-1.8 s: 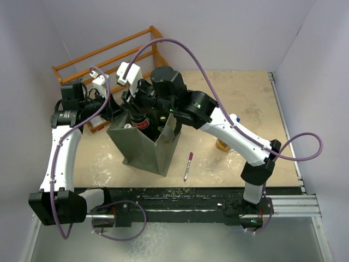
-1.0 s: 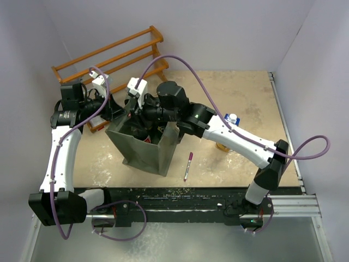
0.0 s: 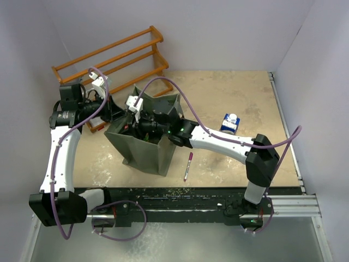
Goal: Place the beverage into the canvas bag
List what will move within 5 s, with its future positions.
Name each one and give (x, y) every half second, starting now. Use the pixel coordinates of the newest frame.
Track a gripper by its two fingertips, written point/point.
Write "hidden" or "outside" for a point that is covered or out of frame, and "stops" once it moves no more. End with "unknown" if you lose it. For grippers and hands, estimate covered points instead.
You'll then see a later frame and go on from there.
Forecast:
robot's right gripper: (120, 134)/(122, 128) (118, 137)/(120, 131) (118, 138)/(120, 131) (111, 138)/(115, 120) (108, 135)/(113, 113) (115, 127)/(120, 103) (170, 90)/(185, 71) (219, 102)/(238, 89) (224, 107)/(243, 95) (223, 121)/(240, 107) (222, 129)/(235, 114)

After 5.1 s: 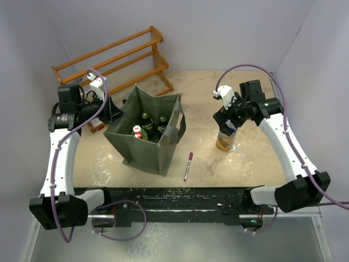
blue and orange juice carton: (227, 134) (227, 134) (227, 134) (227, 135) (225, 132) (221, 104) (196, 82) (178, 75) (169, 82) (159, 100) (153, 115)
robot's right gripper: (221, 130)/(234, 116) (221, 133)/(232, 119) (221, 131)/(230, 120) (222, 132)/(230, 121) (223, 129)/(231, 120) (221, 94)/(231, 86) (196, 70)/(207, 60) (173, 61)/(185, 49) (155, 62)/(166, 47) (142, 81)/(151, 67) (143, 101)/(151, 90)

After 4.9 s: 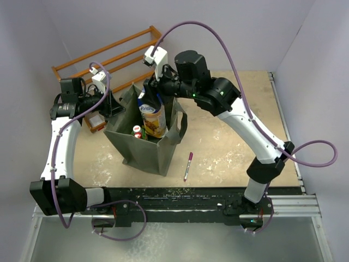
blue and orange juice carton: (153, 114) (156, 121) (158, 132) (157, 137) stops
robot's right gripper: (141, 98)/(149, 87) (148, 107)/(155, 95) (150, 125)/(156, 114) (149, 128)/(155, 117) (151, 127)/(156, 116) (151, 126)/(157, 116) (152, 125)/(158, 115) (153, 129)/(158, 119) (152, 131)/(157, 120) (144, 121)/(152, 105) (142, 110)/(150, 93)

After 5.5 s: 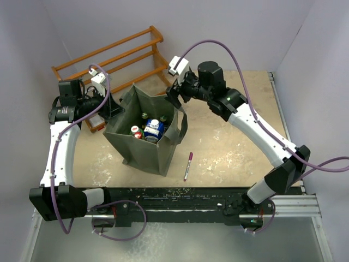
robot's left gripper: (123, 108)/(124, 109) (124, 108)/(125, 109) (124, 108)/(125, 108) (126, 104)/(127, 104) (129, 102)/(129, 102) (132, 100)/(132, 100) (132, 100)/(132, 100) (129, 99)/(132, 100) (121, 89)/(128, 94) (92, 68)/(111, 76) (79, 63)/(102, 72)
robot's right gripper: (164, 98)/(175, 82) (161, 101)/(168, 86) (163, 98)/(165, 95) (165, 95)/(166, 95) (169, 93)/(169, 92) (173, 92)/(174, 91) (174, 92)/(175, 91) (176, 88)/(183, 76) (178, 77)/(192, 60) (221, 45)/(248, 36) (236, 47)/(263, 42)

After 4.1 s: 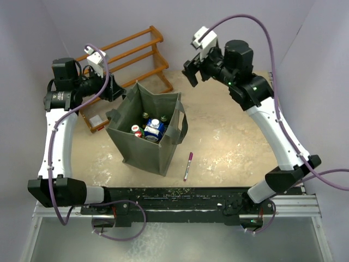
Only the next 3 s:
robot's left gripper: (116, 84)/(125, 90) (85, 65)/(107, 73) (77, 63)/(101, 72) (74, 68)/(99, 78) (73, 67)/(98, 76) (75, 68)/(99, 77) (76, 69)/(100, 78)
robot's right gripper: (184, 70)/(200, 53) (225, 45)/(252, 37) (241, 49)/(269, 44) (240, 52)/(267, 46) (237, 57)/(264, 51) stops

